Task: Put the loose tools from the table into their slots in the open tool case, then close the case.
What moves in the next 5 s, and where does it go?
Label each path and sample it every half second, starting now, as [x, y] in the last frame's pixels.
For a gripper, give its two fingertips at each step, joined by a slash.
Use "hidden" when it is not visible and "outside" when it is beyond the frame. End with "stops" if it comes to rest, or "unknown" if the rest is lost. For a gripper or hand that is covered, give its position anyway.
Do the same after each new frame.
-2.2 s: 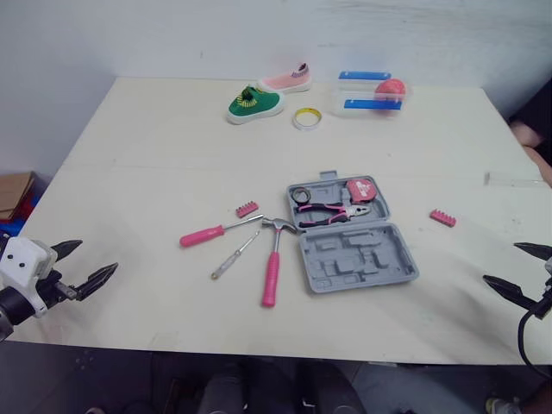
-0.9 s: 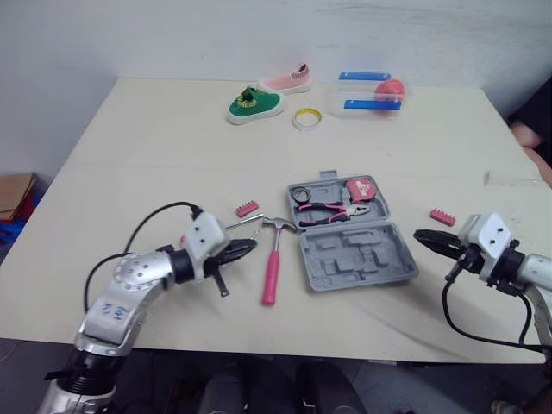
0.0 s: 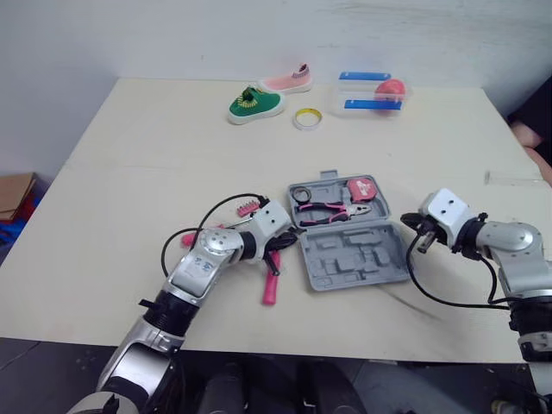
grey tool case: [351, 235] [356, 248] [362, 262] [365, 273] [362, 278] [359, 283] stops
left gripper: [296, 235]/[298, 238] [302, 243]/[302, 248] [308, 252]/[306, 257] [307, 257]/[305, 263] [282, 248]/[281, 256] [256, 239]/[257, 249] [203, 222]/[213, 239] [84, 220]/[117, 244] [103, 225]/[132, 252] [186, 233]/[211, 261] [228, 243]/[248, 262]
right gripper: [402, 216]/[400, 219] [405, 233]/[405, 236] [407, 250]/[409, 254] [415, 263]/[417, 267] [441, 263]/[442, 268] [467, 264]/[467, 269] [509, 261]/[495, 273] [550, 260]/[516, 290] [506, 234]/[474, 272] [441, 235]/[419, 280] [420, 252]/[403, 298]

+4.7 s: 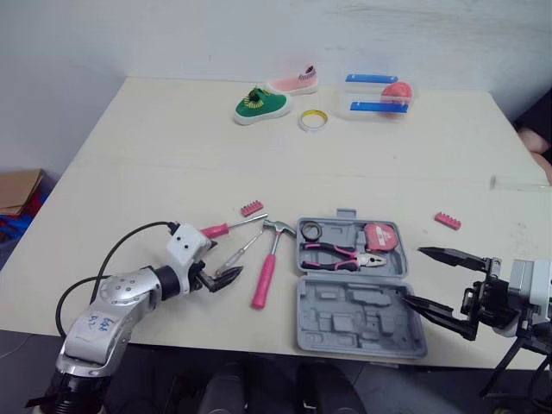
clear tester screwdriver: [235, 255] [242, 254] [236, 239] [331, 273] [339, 278] [346, 284] [343, 290] stops
left gripper: [217, 242]/[243, 267] [235, 243]/[252, 259] [238, 236]/[240, 242] [322, 267]/[320, 274] [333, 273]/[332, 281] [345, 280]/[344, 287] [348, 273]/[347, 299] [382, 254]/[380, 270] [370, 272]/[368, 282] [357, 289]/[355, 294] [349, 289]/[348, 294]
right gripper: [417, 248]/[401, 296] [421, 254]/[404, 300] [448, 255]/[429, 303] [460, 257]/[439, 302] [457, 261]/[436, 306] [455, 265]/[434, 310] [448, 254]/[425, 299] [442, 250]/[419, 294] [444, 254]/[421, 297] [446, 257]/[423, 300] [451, 260]/[428, 304]

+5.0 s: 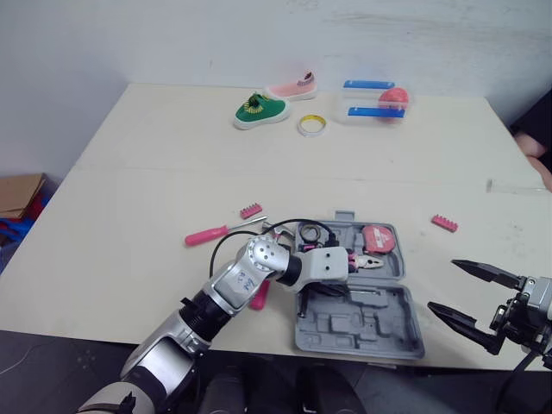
grey tool case: [357, 286] [357, 286] [357, 286] [353, 286] [352, 286] [352, 286] [352, 286] [352, 286] [358, 291] [365, 295] [367, 296]
clear tester screwdriver: [343, 290] [343, 290] [343, 290] [340, 290] [339, 290] [339, 290] [339, 290] [339, 290] [344, 294] [350, 298] [352, 298]
pink-handled hammer: [270, 261] [270, 261] [270, 261] [266, 264] [265, 265] [265, 265] [265, 265] [265, 265] [262, 261] [245, 245] [287, 257]
left gripper: [349, 289]/[348, 294] [349, 234]/[348, 241] [197, 194]/[212, 231] [74, 234]/[106, 258] [68, 237]/[100, 260] [140, 218]/[161, 247] [209, 228]/[224, 263] [246, 252]/[269, 277] [253, 260]/[268, 273] [241, 248]/[251, 254] [278, 254]/[285, 269]
right gripper: [451, 260]/[428, 304] [471, 261]/[445, 302] [550, 263]/[517, 300] outside outside [480, 240]/[448, 280] [448, 244]/[422, 290] [432, 244]/[409, 292] [430, 246]/[410, 292] [436, 249]/[415, 294] [458, 252]/[431, 296]

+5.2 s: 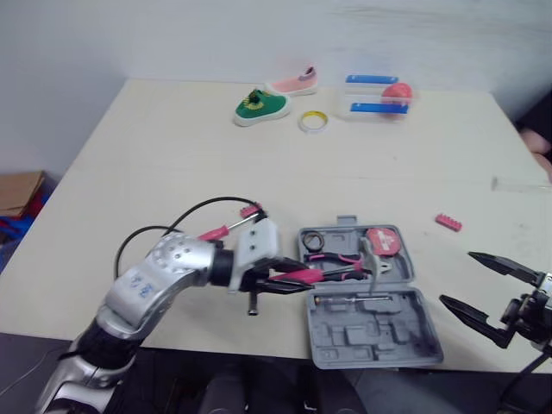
pink-handled hammer: [323, 273] [373, 300] [371, 310] [369, 314] [369, 314] [369, 315] [369, 316] stops
left gripper: [310, 267]/[315, 287] [363, 295]/[364, 310] [363, 302]/[366, 319] [365, 305]/[366, 323] [369, 295]/[370, 336] [377, 309]/[376, 321] [378, 312]/[376, 319] [379, 315]/[377, 322] [377, 313]/[376, 319] [304, 291]/[310, 302] [183, 259]/[202, 277]
right gripper: [468, 253]/[439, 297] [477, 274]/[448, 320] [477, 266]/[446, 310] [474, 266]/[443, 310] [472, 265]/[442, 310] [472, 273]/[444, 318] [476, 279]/[446, 323] [477, 280]/[447, 323] [480, 278]/[448, 321] outside outside

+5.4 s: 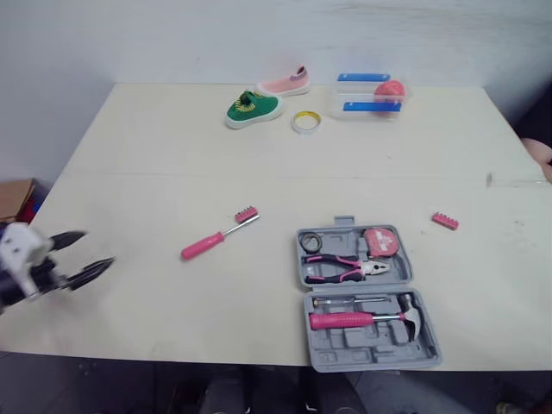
pink bit holder: [249, 209] [249, 209] [249, 209] [249, 209] [249, 209] [249, 209] [253, 214] [280, 247] [331, 307] [331, 330] [332, 332]
pink-handled screwdriver: [218, 235] [218, 235] [218, 235] [218, 235] [229, 247] [240, 252] [245, 253] stops
left gripper: [87, 233]/[116, 258] [109, 210]/[137, 235] [162, 192]/[186, 215] [210, 189]/[229, 212] [230, 198]/[247, 222] [242, 202]/[251, 217] [249, 209]/[252, 220] [277, 239]/[276, 255] [328, 296]/[327, 313] [328, 321]/[326, 337] [328, 323]/[326, 338]
right gripper: outside [550, 254]/[511, 287] [515, 238]/[475, 273] [462, 222]/[425, 260] [455, 227]/[417, 264] [456, 224]/[418, 262] [457, 235]/[420, 272] [457, 252]/[426, 294] [452, 275]/[430, 322] [444, 274]/[423, 322] [442, 267]/[420, 315]

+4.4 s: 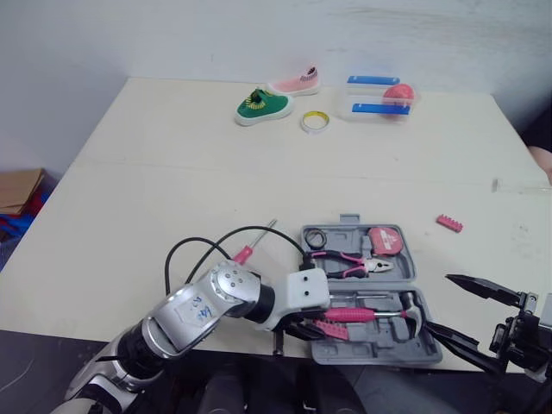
grey tool case: [367, 296] [367, 296] [373, 294] [372, 286] [370, 280] [369, 279] [369, 279] [369, 279] [367, 278] [365, 277] [363, 276]
clear tester screwdriver: [352, 298] [352, 298] [357, 296] [358, 286] [356, 278] [355, 277] [355, 277] [355, 277] [353, 276] stops
pink-handled hammer: [365, 317] [365, 317] [372, 314] [372, 304] [368, 297] [367, 296] [367, 296] [367, 296] [364, 295] stops
pink bit holder: [331, 329] [331, 333] [337, 329] [333, 312] [329, 302] [328, 300] [328, 300] [328, 300] [326, 300] stops
left gripper: [328, 320]/[326, 336] [327, 323]/[325, 339] [333, 321]/[331, 336] [331, 304]/[329, 318] [323, 291]/[320, 321] [315, 282]/[313, 294] [321, 286]/[320, 292] [330, 292]/[328, 297] [266, 240]/[268, 256] [156, 211]/[175, 233] [156, 204]/[177, 232]
right gripper: [445, 275]/[424, 323] [442, 267]/[419, 316] [442, 265]/[421, 311] [447, 268]/[424, 314] [441, 263]/[416, 307] [438, 254]/[411, 296] [440, 254]/[410, 295] [443, 255]/[412, 295] [510, 267]/[491, 302] outside outside

